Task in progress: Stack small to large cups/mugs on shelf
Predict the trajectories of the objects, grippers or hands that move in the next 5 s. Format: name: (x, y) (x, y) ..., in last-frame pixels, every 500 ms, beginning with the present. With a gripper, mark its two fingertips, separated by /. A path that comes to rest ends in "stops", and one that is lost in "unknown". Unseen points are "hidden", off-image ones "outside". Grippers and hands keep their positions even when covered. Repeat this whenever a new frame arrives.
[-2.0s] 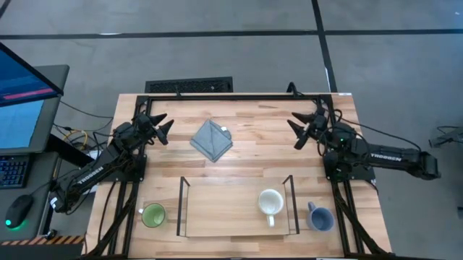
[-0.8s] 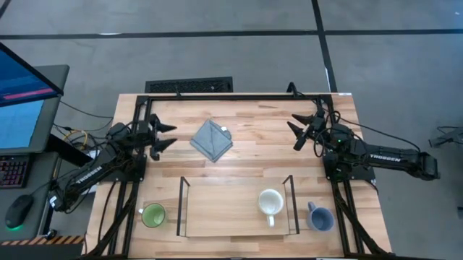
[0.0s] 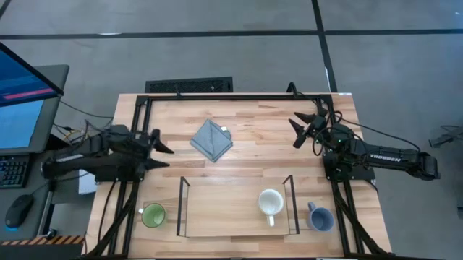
green mug: (153, 215) (153, 215) (153, 215) (153, 215) (154, 215) (154, 215) (155, 215) (155, 215) (159, 215) (162, 214) (163, 214)
robot's left gripper: (175, 154)/(171, 165) (170, 165)/(168, 176) (154, 180)/(149, 191) (144, 190)/(140, 201) (143, 200)/(139, 212) (143, 204)/(140, 216) (145, 203)/(143, 216) (145, 206)/(144, 218) (149, 204)/(149, 216) (153, 202)/(153, 214) (153, 203)/(153, 213)

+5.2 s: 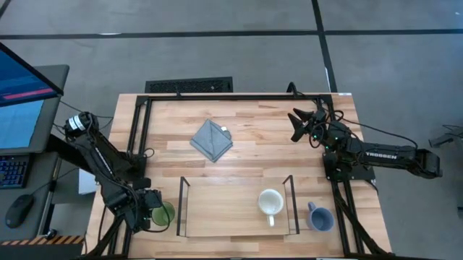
green mug: (163, 214) (165, 209) (167, 207) (168, 198) (167, 184) (172, 172) (178, 161) (190, 159) (207, 170) (220, 181) (226, 186)
robot's left gripper: (153, 204)/(153, 212) (154, 205)/(154, 209) (156, 204)/(156, 207) (155, 197)/(155, 198) (152, 185)/(152, 187) (151, 174)/(152, 176) (161, 163)/(162, 165) (176, 161)/(177, 163) (191, 172)/(192, 174) (202, 182)/(203, 184) (209, 191)/(210, 192)
robot's right gripper: (289, 113)/(293, 109) (289, 113)/(293, 109) (289, 113)/(293, 109) (289, 113)/(293, 109) (289, 113)/(293, 109) (288, 114)/(293, 110) (284, 118)/(289, 113) (284, 116)/(289, 112) (282, 119)/(287, 114) (281, 121)/(285, 116) (279, 124)/(283, 119)

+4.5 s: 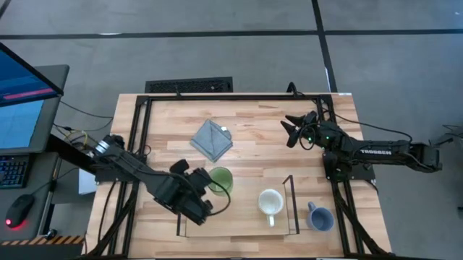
green mug: (220, 181) (226, 186) (228, 187) (227, 187) (229, 190) (231, 193) (233, 196) (235, 197) (236, 198) stops
robot's left gripper: (202, 182)/(203, 184) (209, 191)/(210, 192) (212, 196)/(214, 198) (212, 197)/(214, 198) (213, 199)/(215, 200) (213, 201)/(215, 202) (217, 205)/(219, 206) (217, 205)/(220, 207) (218, 207)/(221, 209) (222, 209)/(225, 212) (226, 214)/(229, 217)
robot's right gripper: (281, 121)/(285, 116) (279, 124)/(283, 119) (277, 131)/(280, 124) stops

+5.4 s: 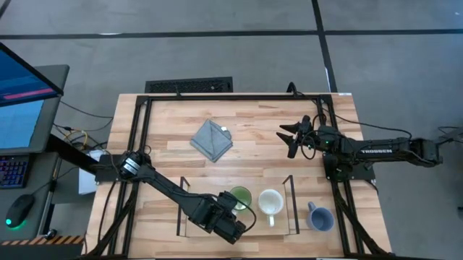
robot's left gripper: (228, 216)/(231, 218) (232, 218)/(235, 220) (234, 219)/(237, 222) (238, 222)/(241, 225) (238, 222)/(241, 224) (240, 223)/(243, 225) (244, 223)/(246, 226) (245, 221)/(248, 223) (246, 220)/(248, 222) (243, 226)/(246, 229) (252, 221)/(254, 224)

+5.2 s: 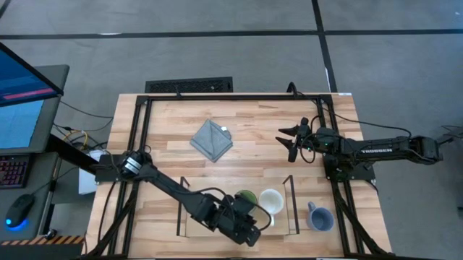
robot's left gripper: (254, 218)/(256, 221) (259, 211)/(261, 215) (233, 179)/(235, 183) (210, 155)/(213, 158) (186, 142)/(190, 144) (182, 141)/(185, 144) (187, 142)/(189, 145) (183, 132)/(185, 135) (179, 133)/(181, 135) (180, 136)/(182, 139) (181, 137)/(182, 140)
robot's right gripper: (276, 137)/(279, 130) (276, 137)/(279, 130) (276, 137)/(279, 130) (276, 137)/(279, 130) (276, 135)/(279, 128) (277, 129)/(281, 122) (278, 127)/(282, 120) (278, 127)/(282, 120) (279, 125)/(283, 119) (275, 127)/(279, 121) (285, 137)/(291, 133)

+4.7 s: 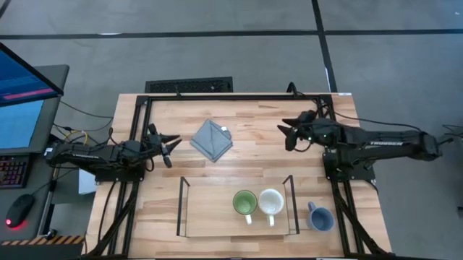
robot's right gripper: (277, 126)/(282, 120) (289, 147)/(294, 144) (298, 170)/(305, 166) (313, 201)/(319, 195) (325, 216)/(332, 210) (324, 219)/(332, 215) (321, 222)/(329, 217) (326, 224)/(334, 220) (327, 219)/(336, 215) (327, 220)/(335, 217) (329, 220)/(332, 219)

